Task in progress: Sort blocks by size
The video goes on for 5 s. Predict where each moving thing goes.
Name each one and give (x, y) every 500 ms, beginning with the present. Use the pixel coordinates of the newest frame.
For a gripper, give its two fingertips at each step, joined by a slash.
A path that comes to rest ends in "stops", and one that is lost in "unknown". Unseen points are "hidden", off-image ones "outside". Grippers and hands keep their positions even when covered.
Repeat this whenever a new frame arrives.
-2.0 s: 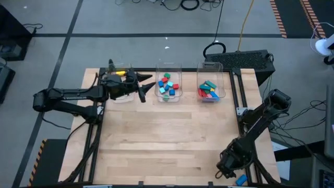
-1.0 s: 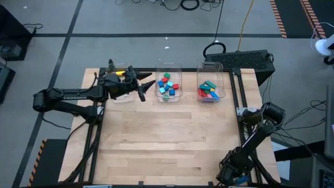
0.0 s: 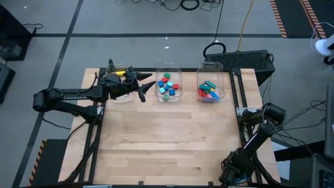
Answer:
blue cylinder block: (241, 180) (227, 168) (213, 156) (197, 145) (177, 139) (173, 134) (171, 133) (172, 130) (153, 97) hidden hidden
robot's left gripper: (152, 74)/(156, 81) (152, 74)/(156, 81) (153, 76)/(156, 83) (159, 98)/(159, 107) (166, 123)/(163, 131) (172, 128)/(169, 135) (175, 130)/(173, 136) (175, 127)/(174, 132) (156, 95)/(158, 100) (131, 76)/(134, 79) (124, 77)/(127, 79)
robot's right gripper: (238, 184)/(249, 177) (235, 181)/(245, 176) (227, 176)/(236, 172) (196, 150)/(202, 144) (176, 145)/(179, 137) (170, 139)/(173, 131) (169, 137)/(171, 129) (169, 138)/(172, 128) (179, 130)/(186, 121) (179, 130)/(185, 121) (180, 133)/(186, 124)

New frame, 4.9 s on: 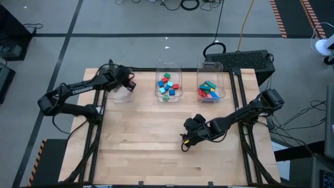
robot's left gripper: (125, 77)/(129, 79) (124, 80)/(127, 82) (122, 81)/(126, 83) (125, 74)/(129, 76) (140, 77)/(142, 82) (146, 92)/(146, 92) (138, 91)/(138, 91) (134, 95)/(134, 95) (136, 98)/(136, 98) (136, 100)/(136, 100) (137, 103)/(137, 103)
robot's right gripper: (180, 133)/(186, 124) (180, 133)/(186, 124) (180, 133)/(186, 124) (180, 132)/(186, 122) (179, 120)/(185, 110) (169, 111)/(169, 110) (182, 98)/(182, 98) (201, 96)/(201, 96) (209, 100)/(209, 100) (215, 100)/(215, 100) (214, 103)/(214, 103)

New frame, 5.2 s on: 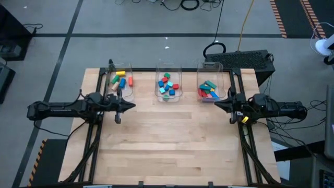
robot's right gripper: (214, 103)/(214, 103) (214, 103)/(214, 103) (216, 102)/(216, 102) (213, 104)/(213, 104) (210, 106)/(210, 106) (208, 109)/(208, 109) stops

